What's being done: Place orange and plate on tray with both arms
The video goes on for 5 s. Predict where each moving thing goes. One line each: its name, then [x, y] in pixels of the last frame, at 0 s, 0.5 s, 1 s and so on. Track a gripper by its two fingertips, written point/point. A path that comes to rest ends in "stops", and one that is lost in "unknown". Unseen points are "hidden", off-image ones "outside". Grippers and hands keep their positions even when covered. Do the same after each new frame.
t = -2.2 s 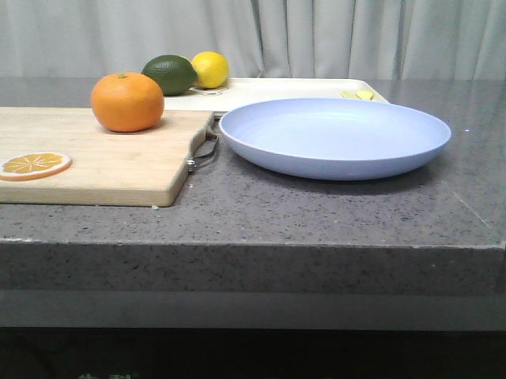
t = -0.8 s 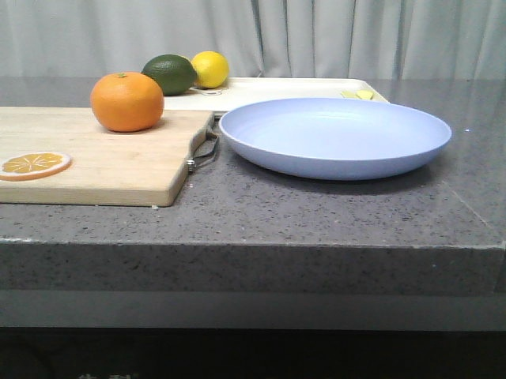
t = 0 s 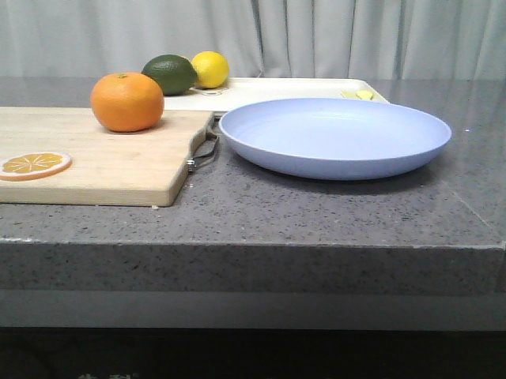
whole orange: [127, 102] [127, 102] [127, 102] [127, 102] [127, 102] [127, 102] [127, 102] [127, 102] [126, 101] [178, 44] [276, 61]
robot's left gripper: outside outside outside outside outside [77, 24]/[130, 24] [119, 77]/[167, 82] [118, 101]/[166, 107] [119, 105]/[158, 110] [170, 51]/[210, 54] [275, 53]/[320, 59]

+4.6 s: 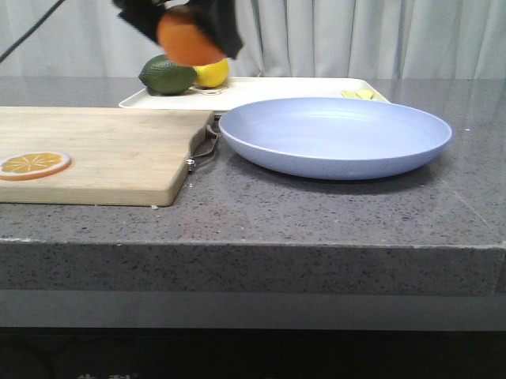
whole orange: [193, 36] [294, 67] [323, 109] [323, 115] [324, 115] [324, 115] [324, 115] [324, 115] [323, 115] [321, 115] [315, 117]
robot's left gripper: [190, 40]/[231, 43] [288, 65]/[333, 72] [318, 105]/[362, 118] [313, 107]/[364, 122] outside outside outside outside outside outside outside
robot's right gripper: outside outside outside outside outside outside outside [500, 26]/outside [442, 80]/[474, 96] [422, 119]/[451, 134] [431, 127]/[439, 131]

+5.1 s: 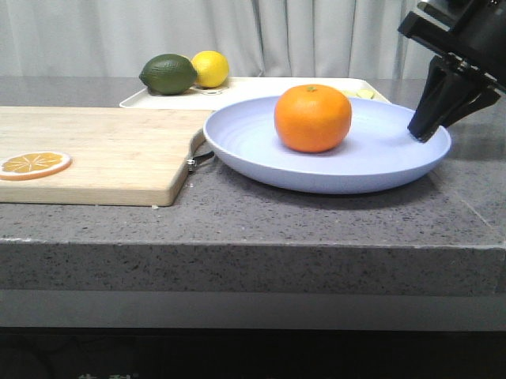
whole orange: [313, 118] [307, 86] [301, 53] [294, 34] [282, 75] [282, 78] [282, 81] stops
light blue plate: [327, 144] [316, 102] [304, 61] [292, 34] [282, 75] [282, 81] [282, 86] stops
robot's right gripper: [432, 126]/[435, 128] [434, 97]/[437, 99] [410, 36]/[413, 38] [383, 43]/[385, 45] [363, 80]/[365, 82] [354, 84]/[368, 94] [357, 37]/[373, 50] outside outside outside outside

